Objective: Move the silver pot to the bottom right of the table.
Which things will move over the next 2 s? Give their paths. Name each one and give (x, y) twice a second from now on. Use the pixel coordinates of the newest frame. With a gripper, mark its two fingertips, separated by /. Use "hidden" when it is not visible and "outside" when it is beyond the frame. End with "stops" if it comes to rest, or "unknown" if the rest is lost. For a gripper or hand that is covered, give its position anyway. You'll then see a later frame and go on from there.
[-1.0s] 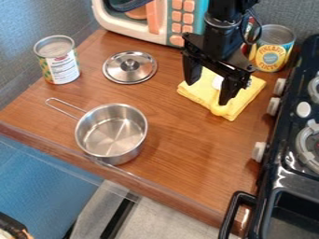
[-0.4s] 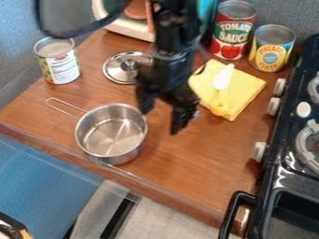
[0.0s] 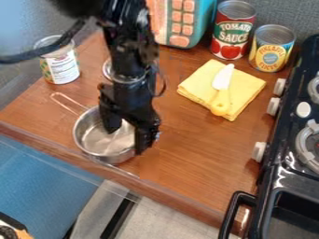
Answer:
silver pot: (108, 132) (106, 128) (122, 119) (166, 138) (180, 152)
black robot gripper: (111, 133)/(139, 154) (121, 143)/(132, 157) (139, 137)/(148, 147) (185, 160)/(193, 170) (200, 178)/(209, 190)

